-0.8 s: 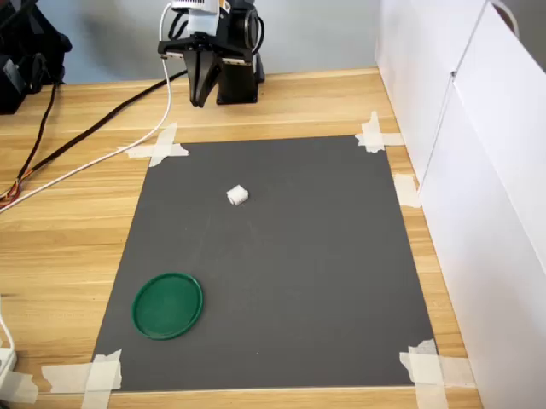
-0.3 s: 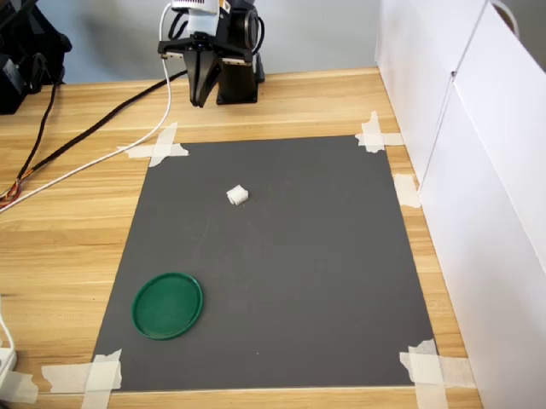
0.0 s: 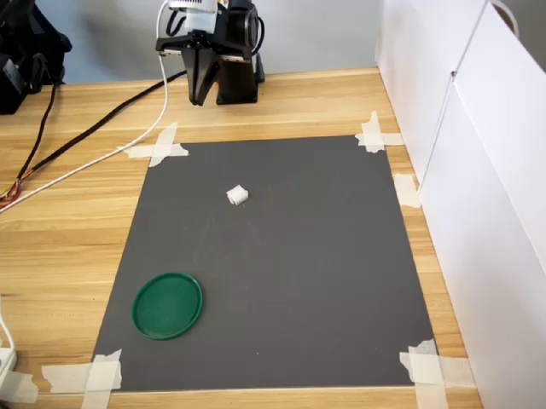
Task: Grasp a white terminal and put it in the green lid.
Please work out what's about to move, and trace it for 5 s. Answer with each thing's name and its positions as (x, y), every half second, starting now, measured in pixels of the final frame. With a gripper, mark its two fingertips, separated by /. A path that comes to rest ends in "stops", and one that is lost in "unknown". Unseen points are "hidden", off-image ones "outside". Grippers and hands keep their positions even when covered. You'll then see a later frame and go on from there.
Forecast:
gripper: (198, 105)/(198, 105) (185, 102)/(184, 102) (168, 138)/(168, 138) (216, 153)/(216, 153) (236, 146)/(235, 147) (245, 137)/(224, 158) (250, 146)/(222, 174) (246, 157)/(223, 190) (246, 174)/(226, 205) (246, 180)/(227, 209) (242, 185)/(231, 200)

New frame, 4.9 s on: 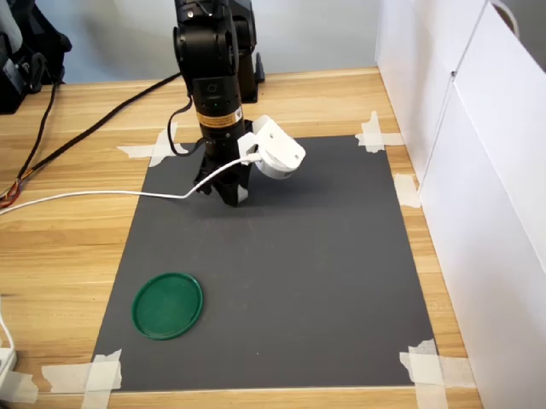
white terminal: (238, 195) (197, 219) (156, 243) hidden hidden hidden (163, 300) stops
gripper: (242, 186)/(232, 202) (236, 176)/(220, 192) (173, 222)/(145, 241) (175, 267)/(151, 287) (170, 283)/(145, 304) (180, 274)/(141, 305) (123, 156)/(120, 157) outside (175, 37)/(175, 37) (205, 82)/(205, 82) (202, 85)/(202, 85)

